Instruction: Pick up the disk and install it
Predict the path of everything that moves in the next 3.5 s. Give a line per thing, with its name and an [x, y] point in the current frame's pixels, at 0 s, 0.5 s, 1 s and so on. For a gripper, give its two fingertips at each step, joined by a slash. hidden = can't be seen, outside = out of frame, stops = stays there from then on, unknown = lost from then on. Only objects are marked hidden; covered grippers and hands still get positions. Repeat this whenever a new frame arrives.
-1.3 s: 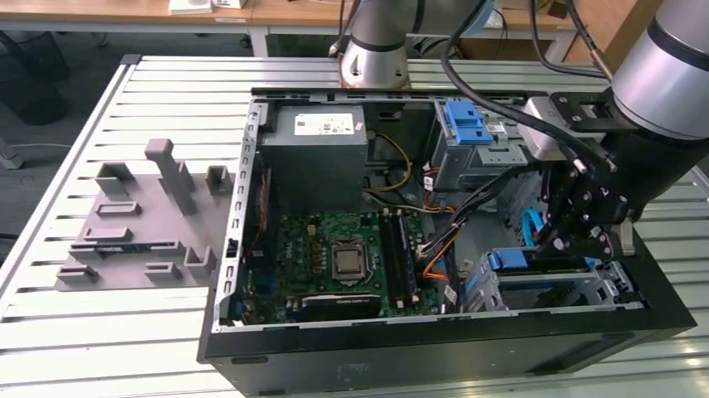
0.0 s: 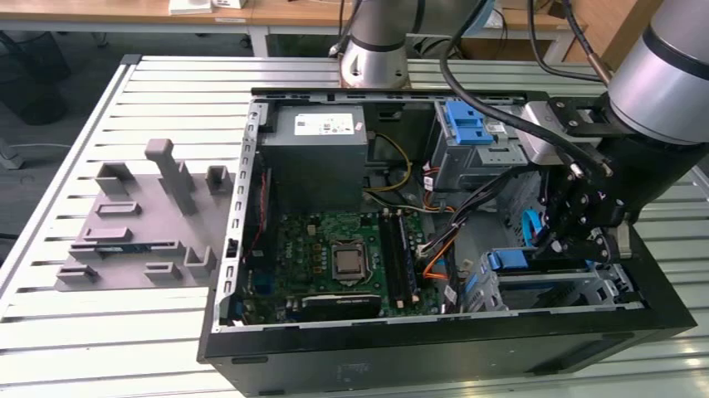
black robot gripper: [534, 256]/[533, 245] [535, 259]/[532, 241] [537, 261]/[531, 237] [541, 262]/[531, 233] [545, 261]/[532, 230] [549, 258]/[536, 226] [552, 253]/[540, 223] [550, 246]/[544, 230]

